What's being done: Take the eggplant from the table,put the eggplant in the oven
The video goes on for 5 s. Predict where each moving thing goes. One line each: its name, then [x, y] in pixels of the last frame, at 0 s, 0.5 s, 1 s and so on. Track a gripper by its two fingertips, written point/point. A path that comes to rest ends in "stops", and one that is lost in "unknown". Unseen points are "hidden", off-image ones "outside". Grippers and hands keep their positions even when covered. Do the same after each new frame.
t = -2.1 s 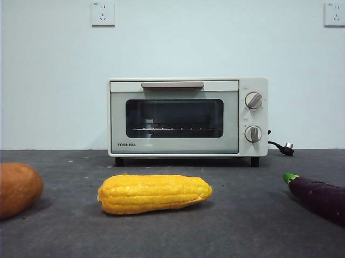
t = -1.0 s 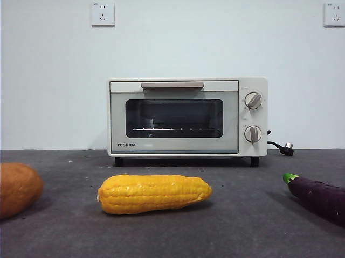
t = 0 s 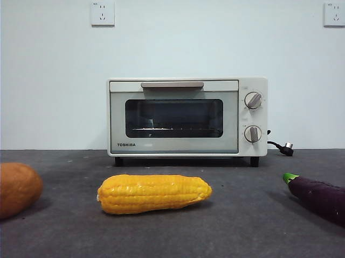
oven door with glass window: [174, 117] [174, 117] [174, 117] [174, 117] [174, 117] [174, 117] [174, 117] [174, 117] [174, 117] [174, 117] [173, 130]
left gripper: outside outside [119, 5]/[120, 3] [145, 31]/[146, 28] [160, 66]/[161, 63] [160, 74]/[161, 71] [161, 72]/[162, 69] [163, 80]/[165, 78] [166, 82]/[168, 80] [178, 84]/[179, 81] [209, 96]/[211, 92]

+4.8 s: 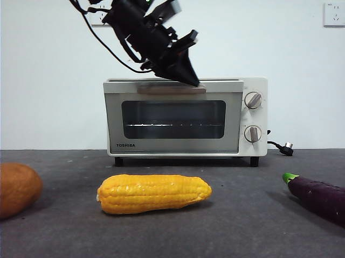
oven door with glass window: [174, 117] [173, 151] [172, 158] stops
left gripper: [197, 87]/[199, 83] [228, 111]/[231, 107] [226, 101]/[228, 97] [169, 29]/[171, 26] outside outside outside outside outside outside outside
right gripper: outside outside outside outside outside outside outside outside outside [344, 142]/[344, 142] [343, 168]/[344, 168]

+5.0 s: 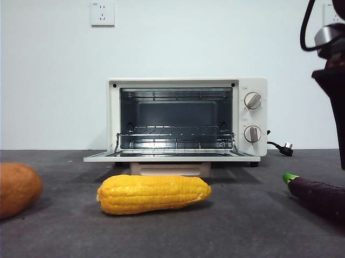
purple eggplant: [322, 199] [322, 199] [323, 199] [323, 199] [298, 178] [239, 132] [200, 112] [194, 115] [198, 114] [197, 120] [196, 123]
right gripper: [343, 170]/[344, 170] [342, 217]/[344, 217] [344, 215]/[344, 217] [344, 213]/[344, 215] [316, 186]/[321, 190] [247, 127]/[263, 134] [199, 101]/[219, 111] [191, 110]/[205, 119] [193, 110]/[207, 119] [193, 111]/[213, 121] [195, 89]/[218, 100]

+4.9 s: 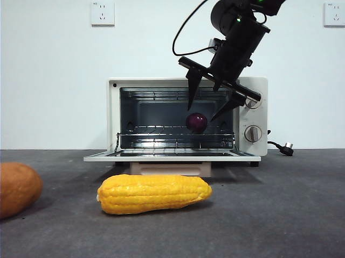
left gripper: outside outside outside outside outside [38, 16]/[42, 10] [55, 57]/[58, 53] [60, 118]/[63, 114] [69, 162]/[71, 158] [85, 169]/[88, 165] [96, 168]/[98, 164]
right gripper: [188, 111]/[210, 121] [212, 37]/[237, 48] outside outside outside outside outside outside outside outside outside

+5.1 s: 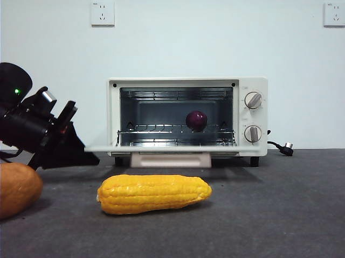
oven door with glass window: [172, 152] [173, 129] [173, 118] stops
left gripper: [98, 164]/[100, 160] [109, 136]/[110, 133] [116, 111]/[117, 108] [117, 101]/[118, 98] [120, 81]/[121, 78] [115, 42]/[116, 39] outside outside outside outside outside

